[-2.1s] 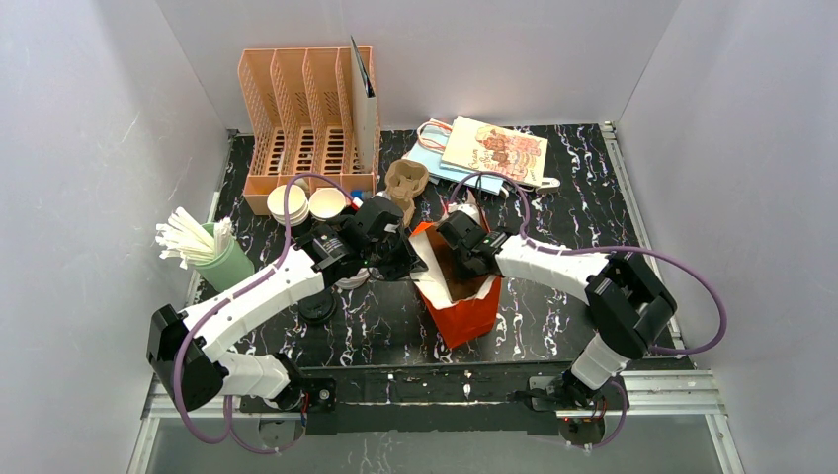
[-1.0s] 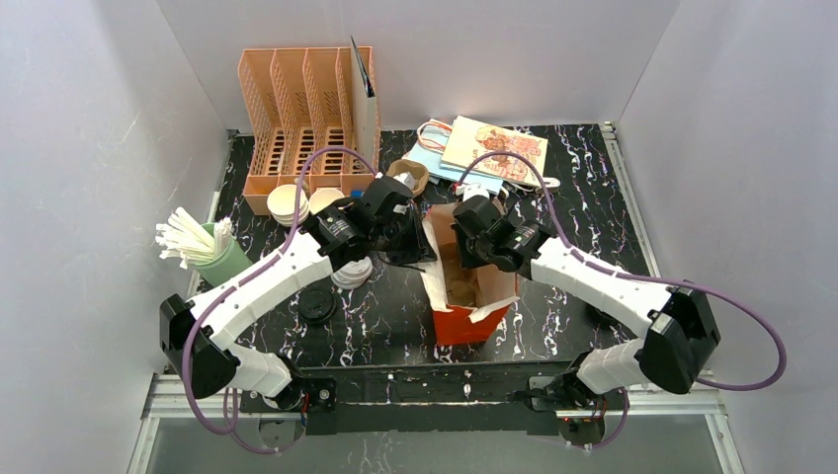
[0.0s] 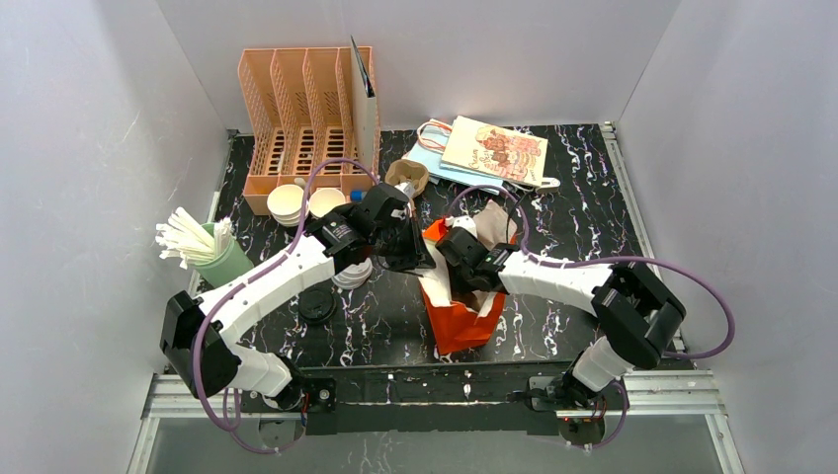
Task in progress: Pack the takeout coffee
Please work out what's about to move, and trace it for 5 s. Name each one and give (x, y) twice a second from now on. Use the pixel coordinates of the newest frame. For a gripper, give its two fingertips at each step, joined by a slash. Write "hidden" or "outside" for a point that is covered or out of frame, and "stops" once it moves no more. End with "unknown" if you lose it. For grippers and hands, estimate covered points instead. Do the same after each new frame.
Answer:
orange paper bag: (469, 279) (470, 274) (486, 262) (518, 234) (498, 231) (498, 228) (509, 219) stops
left gripper: (428, 271)/(435, 264) (432, 258)/(440, 253) (455, 232)/(463, 227) (485, 199)/(493, 192) (443, 159)/(459, 140) (368, 147)/(387, 125) (311, 188)/(328, 171) (291, 204)/(306, 189) (286, 210)/(299, 196) (310, 216)/(323, 199) (314, 219)/(327, 203)
right gripper: (457, 299)/(470, 295) (445, 254)/(456, 256) (471, 218)/(490, 219) (499, 208)/(520, 211) (459, 192)/(480, 193) (419, 180)/(439, 179) (386, 175)/(404, 174) (368, 186)/(386, 184) (356, 199)/(374, 198) (365, 198)/(382, 196) (369, 188)/(386, 188)

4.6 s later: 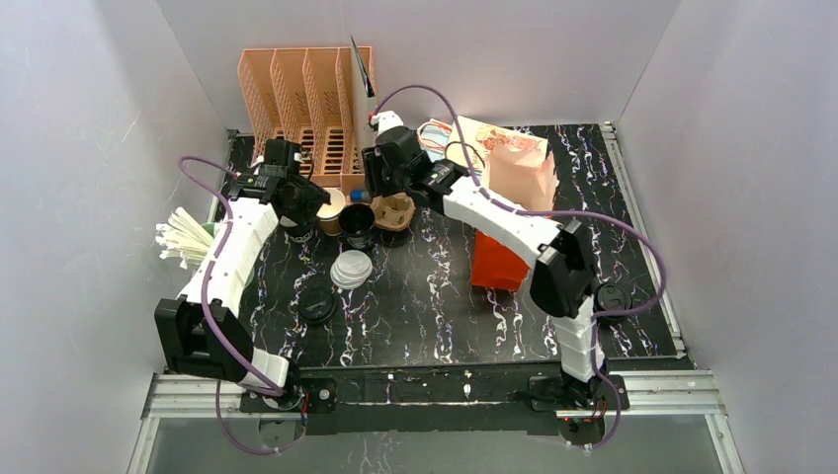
brown paper cup: (329, 212) (329, 212) (329, 212) (329, 212) (329, 212) (329, 212) (331, 196) (332, 179) (354, 185) (384, 209) (391, 219)
brown paper cup: (327, 210) (327, 210) (327, 210) (327, 210) (327, 210) (327, 210) (329, 193) (331, 177) (351, 181) (379, 205) (385, 216)
left gripper: (318, 219)/(331, 200) (312, 219)/(325, 204) (315, 220)/(327, 205) (318, 221)/(329, 206) (318, 220)/(327, 206) (317, 219)/(326, 206) (317, 206)/(326, 192) (317, 193)/(326, 178) (331, 196)/(340, 184) (355, 218)/(362, 210) (359, 230)/(366, 224)
right gripper: (369, 196)/(386, 195) (369, 185)/(386, 185) (373, 186)/(390, 185) (377, 187)/(394, 186) (380, 187)/(397, 185) (382, 186)/(399, 185) (385, 185)/(402, 185) (387, 185)/(404, 185) (392, 192)/(410, 195) (398, 203)/(418, 208) (399, 207)/(419, 213)

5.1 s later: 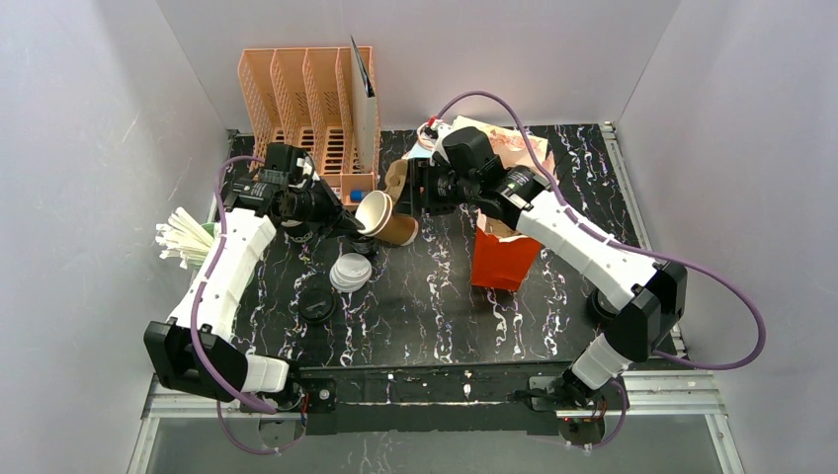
orange paper bag: (512, 217) (512, 217) (512, 217) (515, 217) (527, 217) (532, 215) (532, 211) (531, 209) stops
brown paper cup: (390, 220) (387, 224) (387, 226) (388, 232) (393, 257) (393, 265) (389, 265) (388, 264) (388, 264) (390, 263) (392, 258)
brown paper cup: (385, 217) (382, 220) (381, 222) (383, 229) (390, 254) (391, 263) (388, 262) (386, 262) (387, 262) (389, 260) (392, 255)
left gripper: (359, 232)/(365, 225) (356, 235)/(362, 228) (355, 237)/(362, 231) (357, 243)/(363, 237) (365, 263)/(371, 257) (367, 269)/(374, 263) (366, 267)/(372, 260) (366, 265)/(372, 259) (367, 264)/(374, 258) (370, 262)/(377, 256) (375, 257)/(382, 251)
right gripper: (399, 207)/(419, 213) (397, 211)/(419, 218) (395, 213)/(417, 219) (396, 222)/(420, 229) (416, 243)/(438, 248) (417, 250)/(438, 256) (408, 251)/(426, 256) (404, 251)/(420, 256) (405, 251)/(420, 256) (408, 248)/(422, 253) (413, 242)/(426, 248)

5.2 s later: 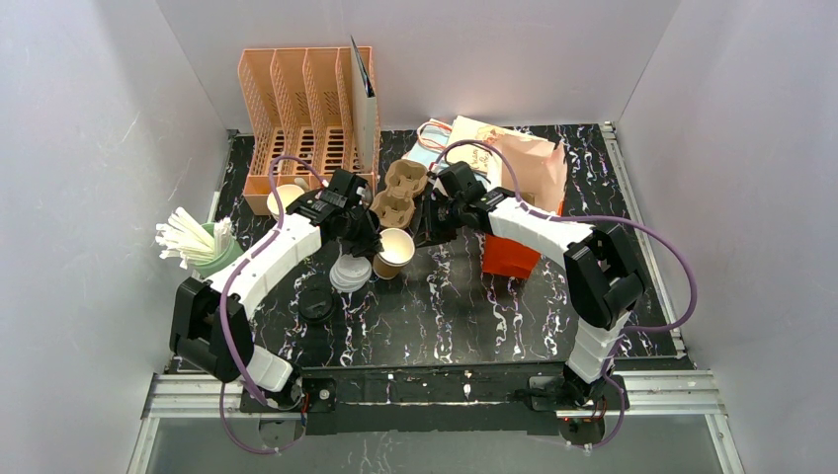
left gripper: (377, 255)/(385, 249) (378, 256)/(386, 250) (379, 258)/(387, 252) (378, 259)/(386, 253) (375, 259)/(384, 253) (359, 256)/(372, 247) (364, 265)/(374, 254) stops
right gripper: (415, 240)/(428, 245) (416, 237)/(429, 242) (416, 234)/(429, 239) (416, 232)/(429, 238) (416, 230)/(429, 237) (406, 233)/(421, 239) (387, 251)/(400, 258) (379, 259)/(391, 265) (380, 259)/(392, 264) (380, 259)/(392, 264) (386, 262)/(394, 261)

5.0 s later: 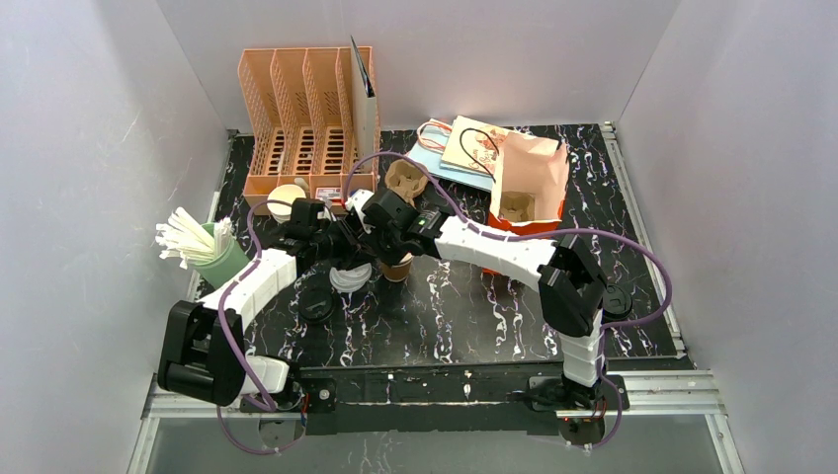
brown paper cup: (394, 258) (397, 257) (397, 257) (402, 252) (412, 244) stops
brown paper cup: (394, 255) (397, 253) (417, 226) (443, 257) (442, 270) (418, 279) hidden (414, 291) stops
left gripper: (371, 263)/(378, 254) (374, 263)/(381, 255) (377, 263)/(383, 256) (385, 263)/(392, 256) (395, 247)/(405, 238) (360, 256)/(377, 237) (325, 280)/(352, 266) (328, 288)/(360, 274) (337, 273)/(370, 271) (342, 264)/(374, 263) (343, 262)/(376, 263)
right gripper: (386, 262)/(394, 261) (389, 263)/(395, 258) (414, 241)/(420, 235) (439, 269)/(445, 263) (436, 284)/(444, 277) (411, 297)/(419, 291) (405, 313)/(413, 307) (394, 308)/(412, 298) (424, 258)/(445, 250) (429, 254)/(450, 245) (429, 254)/(450, 245)

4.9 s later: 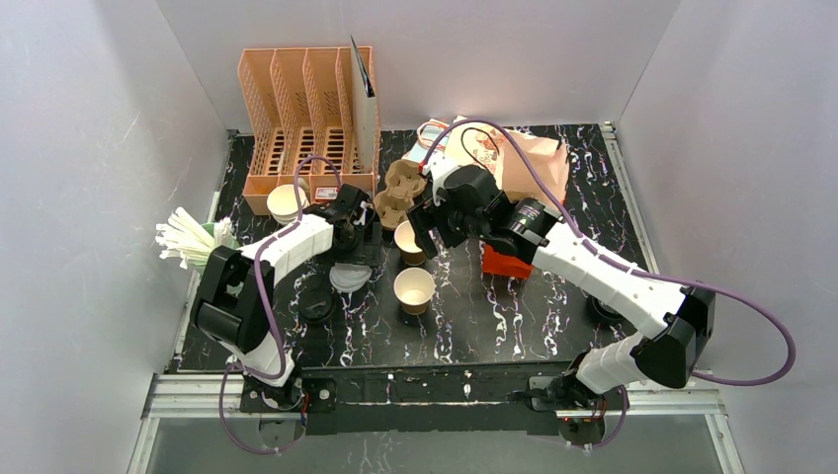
white cup lid: (350, 272) (350, 272) (350, 272) (350, 272) (350, 272) (350, 272) (350, 272) (375, 278) (402, 285) (411, 287) (413, 288)
left gripper: (343, 262)/(376, 263) (342, 261)/(375, 264) (341, 260)/(374, 264) (340, 259)/(373, 264) (339, 259)/(372, 264) (340, 259)/(372, 264) (342, 257)/(372, 262) (364, 269)/(393, 276) (387, 283)/(415, 291) (397, 286)/(426, 294) (402, 284)/(432, 293)
right gripper: (429, 254)/(450, 245) (429, 254)/(450, 245) (429, 254)/(450, 245) (429, 254)/(450, 245) (429, 254)/(450, 245) (429, 254)/(450, 245) (429, 254)/(450, 245) (430, 242)/(453, 234) (431, 230)/(455, 223) (436, 228)/(459, 223) (442, 231)/(465, 227)

